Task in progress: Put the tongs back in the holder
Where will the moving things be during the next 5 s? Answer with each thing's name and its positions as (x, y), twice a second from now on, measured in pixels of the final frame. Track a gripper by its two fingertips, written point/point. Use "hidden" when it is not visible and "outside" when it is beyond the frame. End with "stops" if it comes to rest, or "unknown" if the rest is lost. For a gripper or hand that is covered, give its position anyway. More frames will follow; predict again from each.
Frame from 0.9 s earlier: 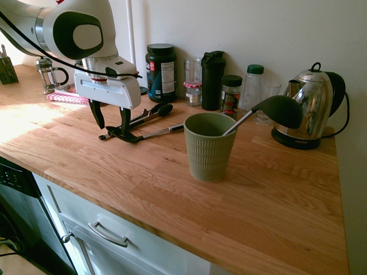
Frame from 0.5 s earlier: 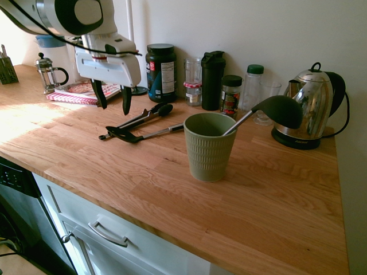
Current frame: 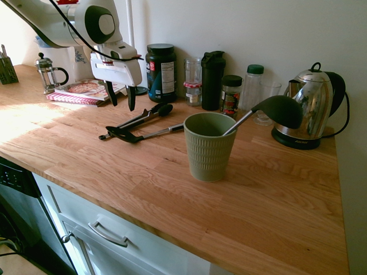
black and steel tongs: (141, 119) (141, 119) (141, 119) (140, 118) (140, 113) (146, 85) (171, 17) (205, 29) (241, 54) (251, 79) (246, 99)
robot gripper: (115, 105)/(132, 111) (122, 110)/(138, 115) (131, 113)/(143, 117) (136, 114)/(144, 116) (139, 108)/(144, 111) (140, 95)/(144, 97) outside outside (248, 62)/(254, 66) (244, 74)/(250, 78) (241, 89)/(247, 94)

